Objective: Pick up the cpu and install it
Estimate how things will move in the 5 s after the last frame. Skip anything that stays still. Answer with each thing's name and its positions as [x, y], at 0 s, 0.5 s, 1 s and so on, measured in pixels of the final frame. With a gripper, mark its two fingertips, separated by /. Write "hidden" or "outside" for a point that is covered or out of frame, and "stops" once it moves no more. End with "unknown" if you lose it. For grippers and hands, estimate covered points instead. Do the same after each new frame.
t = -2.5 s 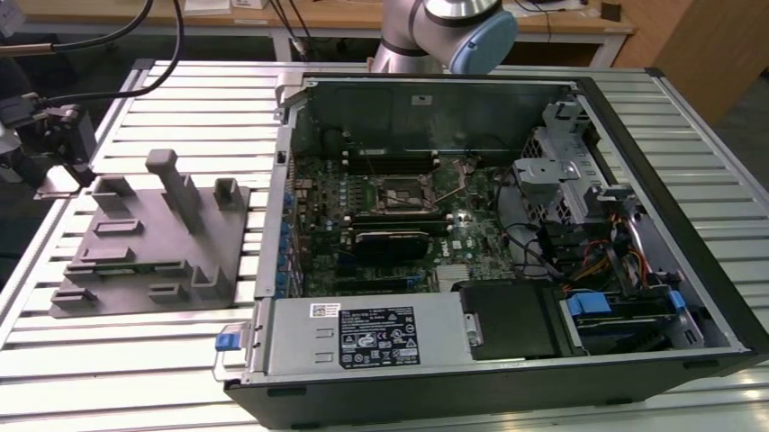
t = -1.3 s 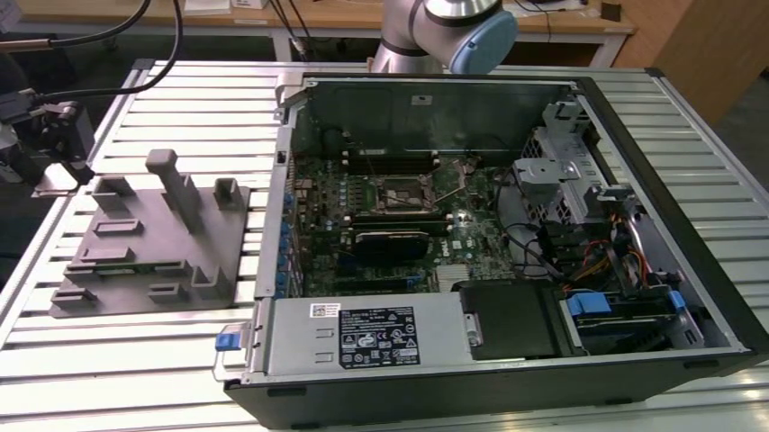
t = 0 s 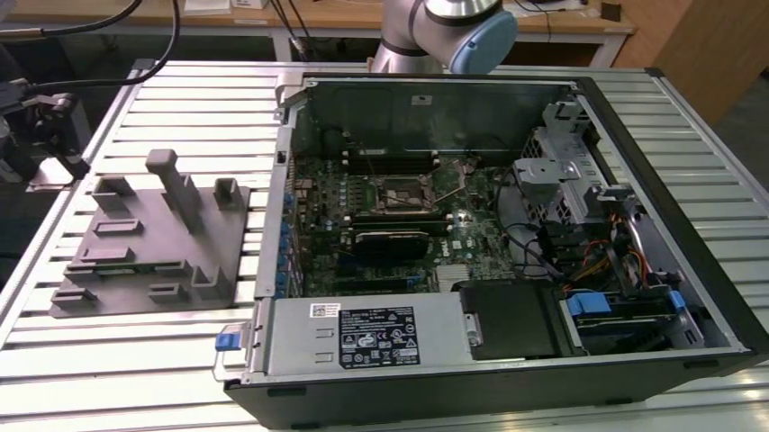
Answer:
silver square CPU: [50, 175] [48, 173] [46, 170] [43, 168] [39, 164] [35, 159] [30, 154] [26, 150] [20, 142] [12, 130] [5, 121]
gripper: [88, 184]/[47, 185] [85, 181]/[44, 182] [83, 179]/[42, 180] [82, 177]/[40, 178] [79, 174]/[37, 175] [76, 170]/[34, 171] [73, 166]/[30, 167] [68, 161]/[25, 162] [62, 153]/[18, 154] [54, 142]/[9, 143] [46, 130]/outside

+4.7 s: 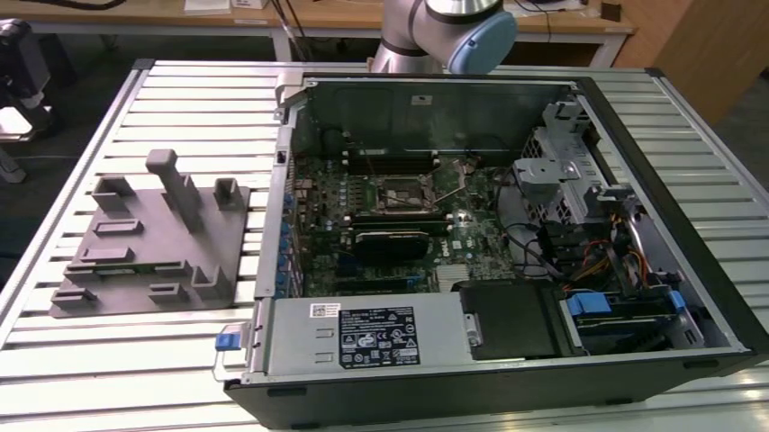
silver square CPU: [8, 125] [3, 118] [3, 114] [9, 114] [15, 113] [21, 113] [29, 113] [38, 113] [47, 113] [56, 113] [68, 113]
gripper: [51, 137]/[5, 138] [44, 127]/outside [43, 126]/outside [46, 126]/outside [56, 126]/[9, 127] [64, 126]/[18, 127] [72, 126]/[26, 127] [80, 125]/[34, 127] [88, 125]/[42, 127] [97, 125]/[51, 127] [107, 125]/[61, 126]

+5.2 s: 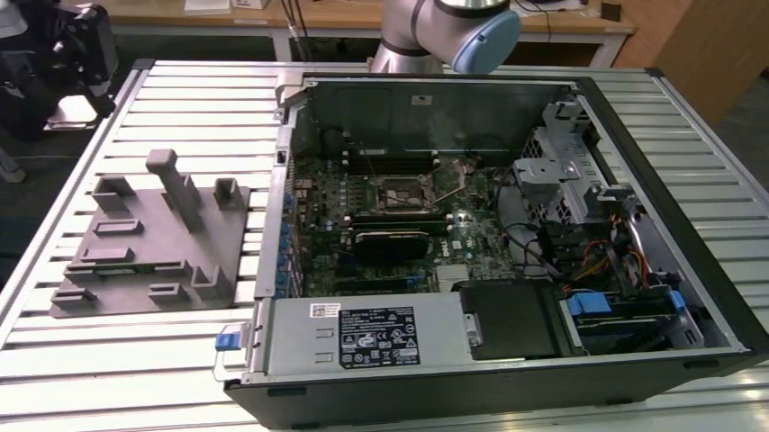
silver square CPU: [72, 113] [85, 113] [97, 113] [108, 113] [117, 113] [126, 113] [134, 113] [142, 113] [150, 113] [157, 113] [165, 112]
gripper: [111, 125]/[66, 126] [124, 125]/[79, 126] [135, 125]/[90, 126] [144, 125]/[99, 126] [153, 125]/[108, 126] [160, 125]/[116, 126] [169, 124]/[124, 126] [177, 124]/[132, 125] [185, 124]/[140, 125] [190, 124]/[146, 125] [198, 124]/[154, 125]

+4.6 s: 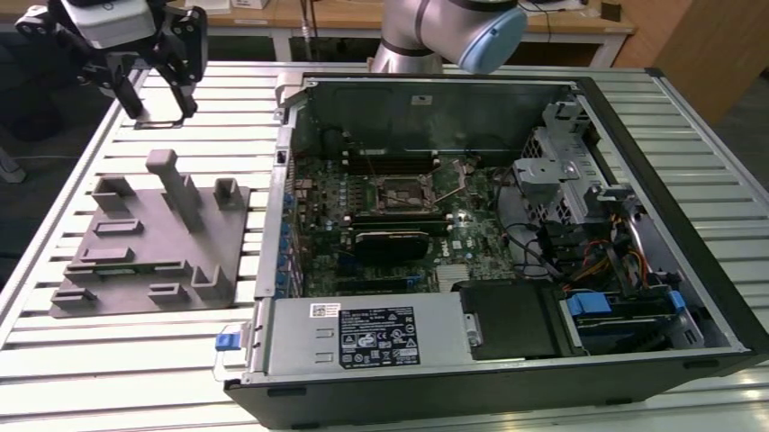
silver square CPU: [159, 113] [167, 112] [176, 112] [186, 112] [195, 112] [205, 112] [214, 112] [223, 112] [228, 112] [233, 112] [238, 112]
gripper: [192, 124]/[147, 125] [200, 124]/[155, 125] [209, 124]/[165, 125] [219, 124]/[175, 125] [227, 124]/[184, 125] [236, 124]/[193, 125] [245, 124]/[201, 125] [253, 123]/[210, 125] [258, 123]/[214, 125] [262, 123]/[219, 124] [266, 123]/[223, 124]

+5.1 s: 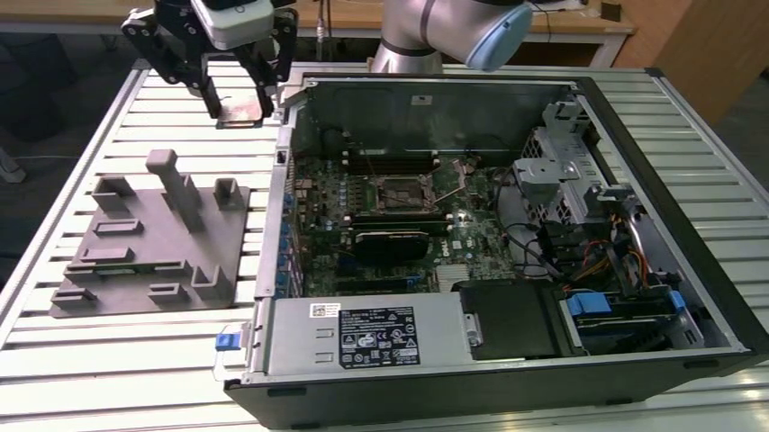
silver square CPU: [239, 112] [246, 112] [253, 112] [261, 112] [267, 112] [274, 112] [280, 112] [286, 111] [292, 110] [298, 110] [306, 110]
gripper: [268, 123]/[224, 124] [274, 123]/[231, 124] [281, 123]/[238, 124] [287, 123]/[244, 124] [293, 123]/[251, 124] [299, 123]/[257, 124] [306, 123]/[263, 124] [311, 123]/[268, 124] [317, 123]/[274, 124] [323, 123]/[280, 124] [329, 122]/[287, 124]

